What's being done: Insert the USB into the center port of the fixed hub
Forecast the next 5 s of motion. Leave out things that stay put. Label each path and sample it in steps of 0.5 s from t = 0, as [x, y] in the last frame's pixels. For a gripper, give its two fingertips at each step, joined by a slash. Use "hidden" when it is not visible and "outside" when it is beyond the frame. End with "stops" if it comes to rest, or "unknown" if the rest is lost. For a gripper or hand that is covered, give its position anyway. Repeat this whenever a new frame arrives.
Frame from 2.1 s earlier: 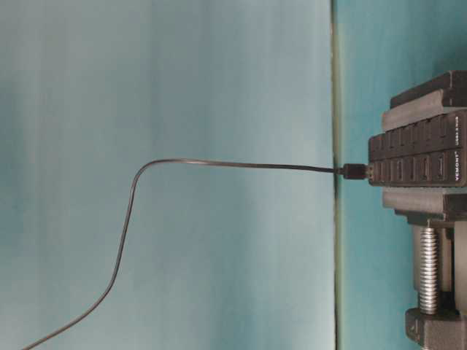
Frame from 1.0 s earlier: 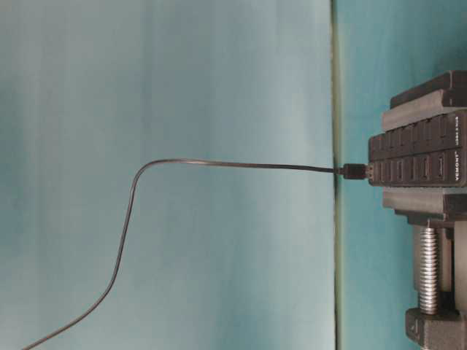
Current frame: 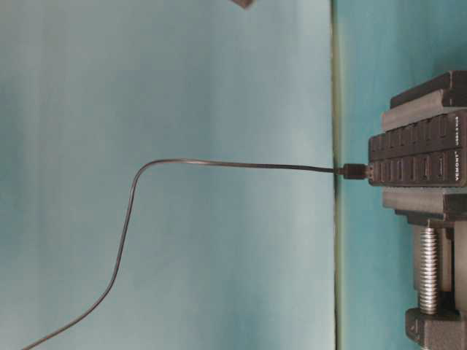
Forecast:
robot's right gripper: [248, 1]/[248, 1] [275, 60]/[275, 60] [311, 109]/[311, 109] [321, 136]/[321, 136] [328, 147]/[328, 147] [320, 155]/[318, 154] [349, 161]/[320, 154] [349, 166]/[320, 159] [359, 183]/[329, 173] [367, 186]/[337, 177] [361, 184]/[342, 178]

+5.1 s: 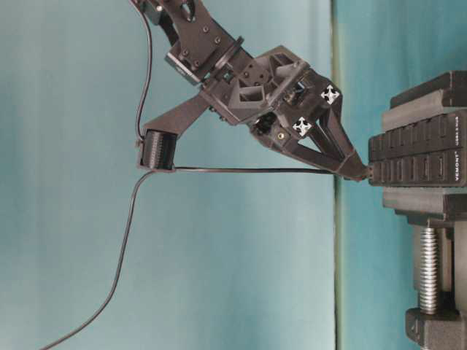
black USB plug with cable: [357, 171] [357, 171] [357, 171] [357, 171] [357, 171] [353, 171] [331, 171] [316, 174] [310, 174] [318, 172] [335, 171]
robot's right gripper: [361, 184]/[342, 178] [356, 183]/[347, 180] [355, 182]/[351, 181] [355, 182]/[351, 181] [355, 182]/[351, 180] [354, 180]/[350, 179] [327, 181]/[324, 180] [311, 182]/[308, 181] [302, 183]/[300, 182] [318, 174]/[315, 174] [332, 184]/[329, 183]

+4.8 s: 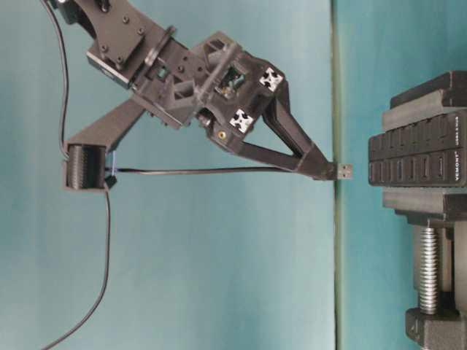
black USB plug with cable: [328, 171] [346, 172] [366, 171] [370, 173] [374, 173] [375, 173] [378, 172] [383, 170] [385, 170] [388, 170] [390, 170]
robot's right gripper: [324, 181]/[321, 180] [343, 184]/[339, 183] [362, 183]/[358, 182] [368, 186]/[364, 185] [371, 185]/[367, 184] [371, 185]/[367, 184] [380, 178]/[376, 178] [385, 179]/[380, 179] [391, 177]/[386, 176] [397, 170]/[393, 170] [408, 166]/[403, 166]

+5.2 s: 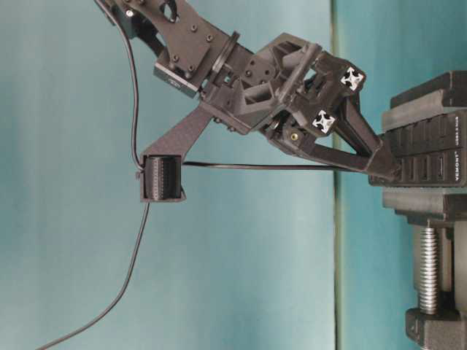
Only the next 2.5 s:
robot's right gripper: [409, 165]/[404, 165] [411, 163]/[406, 163] [409, 163]/[405, 163] [429, 162]/[399, 161] [428, 160]/[387, 158] [424, 159]/[384, 157]

